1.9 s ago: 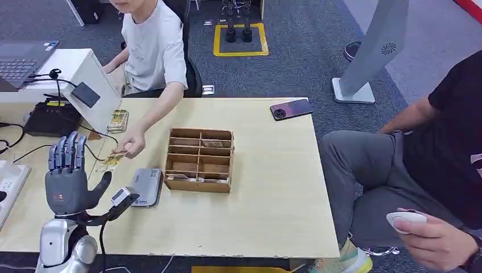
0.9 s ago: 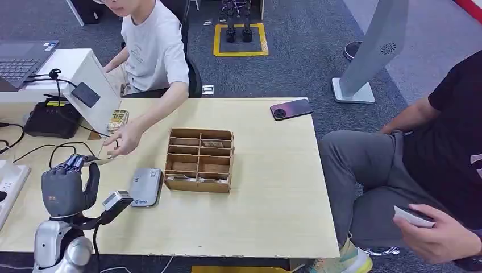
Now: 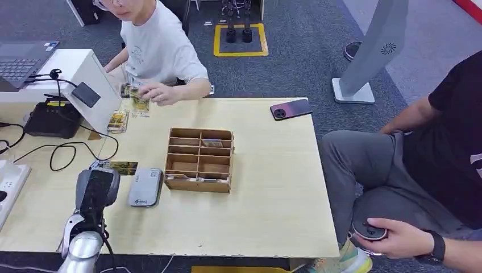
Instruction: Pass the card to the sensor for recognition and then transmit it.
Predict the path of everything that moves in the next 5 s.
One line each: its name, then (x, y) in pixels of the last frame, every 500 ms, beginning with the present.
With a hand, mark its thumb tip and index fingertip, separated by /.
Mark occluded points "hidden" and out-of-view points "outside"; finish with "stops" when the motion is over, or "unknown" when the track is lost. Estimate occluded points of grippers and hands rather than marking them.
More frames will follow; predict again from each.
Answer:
yellow picture card: (120, 168) (127, 172) (134, 176) (140, 179) (139, 179) (142, 182) (127, 158) (99, 125) (112, 120) (124, 120) (120, 121)
yellow picture card: (134, 93) (160, 120) (185, 147) (185, 146) (185, 146) (187, 152) stops
thin printed card: (180, 177) (180, 177) (180, 177) (180, 177) (180, 177) (184, 185) stops
wooden compartment organizer: (199, 160) (199, 160) (199, 160) (199, 160) (199, 160) (203, 166) stops
gray card reader: (145, 187) (145, 187) (145, 187) (148, 190) (150, 196) (151, 196) stops
white round handheld device: (370, 229) (367, 228) (364, 227) (356, 229) (354, 231) (364, 223) (394, 211) (378, 193) (397, 180) (434, 170) (444, 167)
robot hand: (105, 167)/(102, 162) (114, 172)/(111, 167) (123, 177)/(120, 172) (130, 179)/(126, 173) (133, 181)/(128, 173) (138, 184)/(132, 176) (120, 162)/(110, 158) (90, 130)/(82, 124) (100, 128)/(84, 110) (129, 151)/(109, 118) (162, 199)/(151, 154)
human hand on the left: (139, 91)/(142, 97) (163, 120)/(162, 124) (188, 149)/(182, 152) (136, 101)/(138, 107) (175, 126)/(178, 131) (175, 135)/(180, 139) (166, 133)/(164, 141) (118, 109)/(120, 130) (120, 112)/(119, 125) (127, 118)/(123, 125) (125, 121)/(121, 130)
human hand on the right: (368, 221)/(353, 235) (365, 220)/(351, 234) (361, 219)/(349, 232) (354, 221)/(343, 235) (352, 222)/(341, 236) (364, 216)/(346, 227) (398, 202)/(374, 214) (385, 188)/(362, 194) (407, 176)/(379, 178) (446, 167)/(415, 166) (453, 164)/(426, 162)

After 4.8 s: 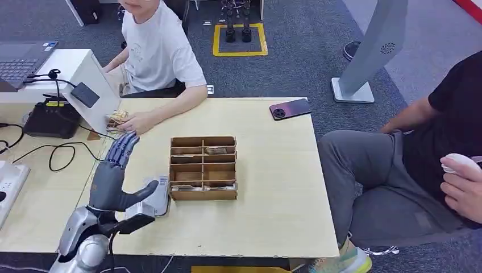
yellow picture card: (120, 118) (128, 124) (133, 126) stops
yellow picture card: (187, 155) (187, 155) (187, 155) (186, 155) (185, 155) (185, 155) (185, 155) (185, 156) (184, 159) (183, 160) (182, 164)
thin printed card: (185, 187) (185, 187) (185, 187) (185, 187) (185, 187) (185, 187) (185, 187) (184, 188) (180, 191) (171, 179) (131, 133)
white round handheld device: (462, 166) (427, 167) (408, 172) (400, 176) (395, 175) (392, 173) (389, 178) (387, 182) (402, 173) (462, 144) (456, 156)
robot hand: (156, 183)/(138, 137) (167, 208)/(168, 165) (176, 211)/(183, 168) (181, 213)/(187, 169) (184, 212)/(187, 167) (188, 207)/(186, 162) (186, 209)/(184, 165) (183, 208)/(183, 171) (178, 194)/(181, 188) (168, 183)/(173, 176) (125, 135)/(130, 128)
human hand on the left: (123, 118)/(118, 127) (157, 130)/(159, 136) (178, 136)/(183, 141) (177, 136)/(182, 141) (167, 136)/(168, 141) (149, 136)/(145, 141) (149, 137)/(144, 143) (148, 137)/(144, 144) (148, 137)/(144, 144) (148, 137)/(144, 144) (143, 130)/(140, 141)
human hand on the right: (473, 162)/(442, 160) (437, 165)/(409, 165) (418, 169)/(391, 171) (409, 172)/(382, 176) (404, 171)/(378, 175) (400, 168)/(375, 172) (395, 173)/(373, 178) (392, 177)/(372, 183) (409, 170)/(387, 175) (473, 142)/(443, 145) (466, 150)/(443, 157)

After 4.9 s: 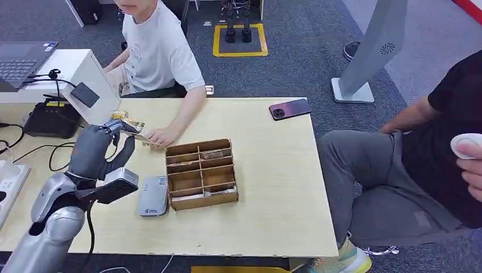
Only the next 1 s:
thin printed card: (136, 136) (111, 122) (109, 130)
white round handheld device: (470, 146) (401, 194) (418, 207)
robot hand: (131, 138)/(136, 130) (102, 125)/(105, 118) (103, 133)/(104, 125)
human hand on the left: (146, 135)/(143, 143) (129, 108)/(127, 132) (119, 129)/(112, 136)
human hand on the right: (480, 141)/(457, 147) (410, 186)/(386, 198) (423, 195)/(403, 210)

